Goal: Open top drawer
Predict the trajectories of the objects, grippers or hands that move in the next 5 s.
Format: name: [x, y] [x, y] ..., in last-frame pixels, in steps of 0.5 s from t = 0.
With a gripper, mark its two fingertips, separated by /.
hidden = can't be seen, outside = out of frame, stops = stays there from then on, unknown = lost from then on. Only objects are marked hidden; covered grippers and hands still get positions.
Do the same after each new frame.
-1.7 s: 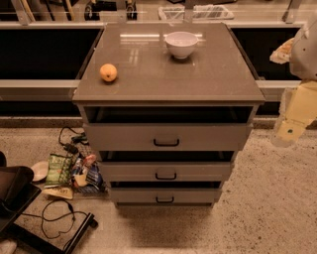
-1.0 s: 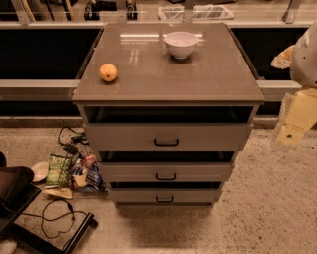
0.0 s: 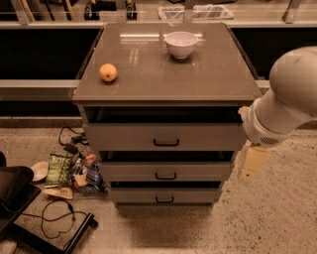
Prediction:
gray drawer with black handle: [167, 129] [167, 129] [167, 129] [167, 129] [167, 130] [168, 133] [168, 141] stops
robot gripper with yellow fingers: [245, 181]/[240, 112] [233, 178]/[231, 118] [225, 174]/[224, 120] [219, 170]/[218, 120] [218, 163]/[217, 130] [221, 158]/[220, 142] [228, 157]/[226, 146] [228, 157]/[226, 145] [228, 159]/[226, 141] [229, 163]/[226, 135] [232, 173]/[228, 124]

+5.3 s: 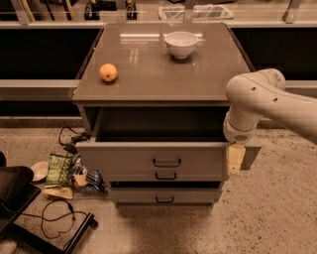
gray drawer with black handle: [168, 139] [168, 142] [168, 150] [169, 160] [169, 156] [169, 156] [169, 155] [169, 161] [170, 167] [170, 172] [170, 178]
robot gripper with yellow fingers: [233, 175]/[229, 126] [237, 186]/[234, 147] [238, 189]/[236, 174] [240, 196]/[237, 181] [238, 196]/[236, 176] [240, 208]/[238, 168] [243, 220]/[240, 161] [244, 229]/[242, 184] [247, 228]/[244, 194] [249, 227]/[246, 204] [257, 230]/[254, 215]

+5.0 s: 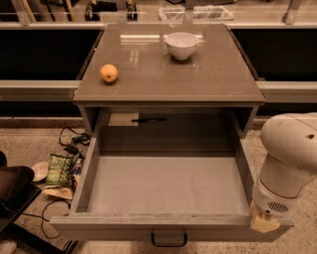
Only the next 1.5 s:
robot gripper with yellow fingers: [257, 230]/[254, 215] [266, 240]/[262, 222] [286, 252]/[281, 237] [285, 247]/[280, 227]

